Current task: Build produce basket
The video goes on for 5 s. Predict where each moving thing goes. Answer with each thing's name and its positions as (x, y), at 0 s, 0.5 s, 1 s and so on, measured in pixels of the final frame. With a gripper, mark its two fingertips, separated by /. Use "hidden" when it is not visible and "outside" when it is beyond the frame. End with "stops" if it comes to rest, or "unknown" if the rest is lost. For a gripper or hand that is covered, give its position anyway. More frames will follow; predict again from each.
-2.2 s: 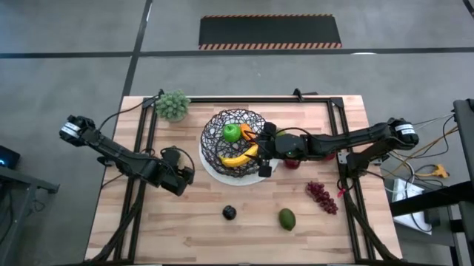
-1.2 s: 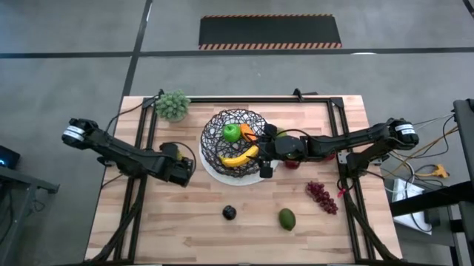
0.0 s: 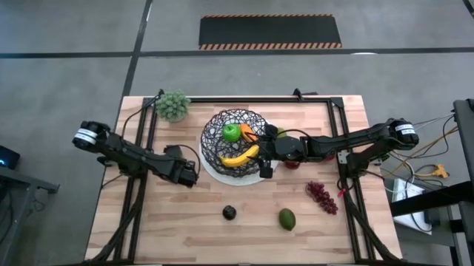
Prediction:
green grape bunch: (176, 161) (176, 162) (185, 168) (191, 183) (197, 190) (198, 190) (197, 190) (202, 188) (210, 182) (227, 161) (250, 131)
robot's left gripper: (172, 159)/(179, 161) (175, 164)/(177, 164) (181, 169)/(182, 169) (189, 186)/(189, 186) (196, 191)/(196, 192) (196, 189)/(197, 190) (197, 188)/(197, 189) (196, 187)/(197, 189) (194, 175)/(199, 185) (188, 159)/(195, 168) (187, 158)/(194, 167)
robot's right gripper: (247, 156)/(249, 144) (247, 156)/(249, 145) (247, 161)/(248, 149) (244, 173)/(242, 161) (220, 182)/(218, 169) (205, 187)/(203, 175) (203, 182)/(202, 179) (202, 181)/(202, 181) (208, 179)/(208, 178) (232, 139)/(232, 139) (251, 118)/(251, 117)

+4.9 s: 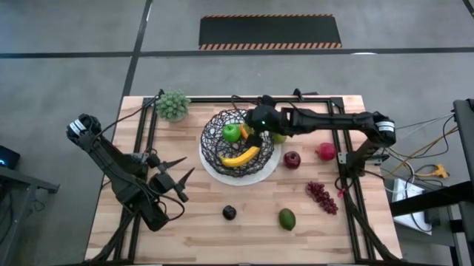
green grape bunch: (250, 131) (255, 134) (257, 138) (258, 141) stops
robot's right gripper: (249, 118)/(249, 118) (260, 123)/(260, 123) (258, 132)/(258, 131) (261, 134)/(263, 128) (263, 130)/(265, 123) (268, 153)/(270, 148) (275, 159)/(281, 149) (285, 160)/(294, 146) (285, 164)/(293, 149) (288, 164)/(297, 150) (286, 166)/(295, 152)

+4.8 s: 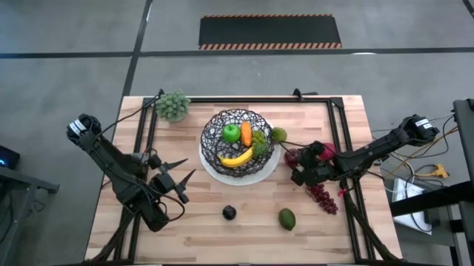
dark red apple: (293, 158) (290, 158) (290, 156) (282, 146) (257, 143) (231, 142) (221, 143) (221, 145) stops
robot's right gripper: (288, 165)/(297, 151) (286, 165)/(294, 154) (287, 163)/(294, 151) (281, 151)/(289, 137) (250, 155)/(254, 139) (226, 152)/(230, 138) (218, 149)/(224, 137) (219, 151)/(226, 138) (220, 149)/(227, 136) (217, 143)/(223, 131) (219, 134)/(219, 133)

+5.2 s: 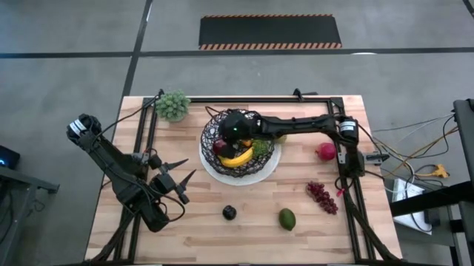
dark red apple: (221, 147) (222, 147) (224, 148) (229, 148) stops
robot's left gripper: (189, 160)/(195, 169) (189, 160)/(195, 169) (189, 160)/(195, 169) (189, 160)/(195, 169) (189, 160)/(195, 169) (195, 162)/(201, 171) (219, 146)/(221, 155) (224, 139)/(226, 148) (227, 141)/(227, 155) (226, 143)/(226, 155) (223, 146)/(224, 154)
robot's right gripper: (219, 136)/(219, 136) (222, 141)/(222, 141) (230, 144)/(230, 144) (245, 149)/(245, 149) (236, 140)/(236, 140) (231, 138)/(231, 138) (254, 144)/(254, 144) (262, 149)/(262, 149) stops

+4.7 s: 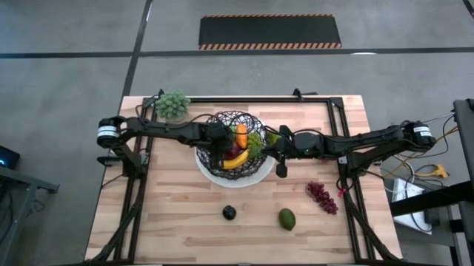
robot's left gripper: (224, 145)/(224, 154) (226, 142)/(227, 153) (230, 142)/(231, 155) (231, 142)/(232, 154) (231, 139)/(232, 150) (233, 140)/(236, 153) (230, 143)/(234, 156) (223, 145)/(225, 157) (224, 148)/(224, 148) stops
robot's right gripper: (261, 152)/(261, 151) (261, 152)/(261, 151) (261, 152)/(261, 152) (261, 152)/(261, 152) (261, 152)/(261, 152) (258, 152)/(258, 152) (261, 148)/(261, 148) (257, 144)/(258, 141) (244, 144)/(244, 144) stops

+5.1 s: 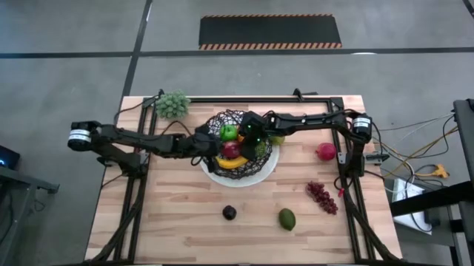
dark red apple: (231, 149) (221, 149) (221, 149) (220, 149) (214, 145) (213, 144) (214, 145) (216, 147) (218, 149) stops
robot's left gripper: (224, 147)/(224, 147) (215, 151)/(215, 151) (212, 153)/(212, 153) (190, 151)/(190, 151) (194, 151)/(194, 151) stops
robot's right gripper: (240, 144)/(240, 144) (230, 142)/(230, 142) (234, 145)/(234, 145) (231, 149)/(231, 149) (222, 147)/(222, 147) (219, 135)/(219, 135) (220, 147)/(220, 147) (216, 141)/(216, 141) (222, 154)/(222, 154) (224, 153)/(224, 153) (226, 137)/(226, 137)

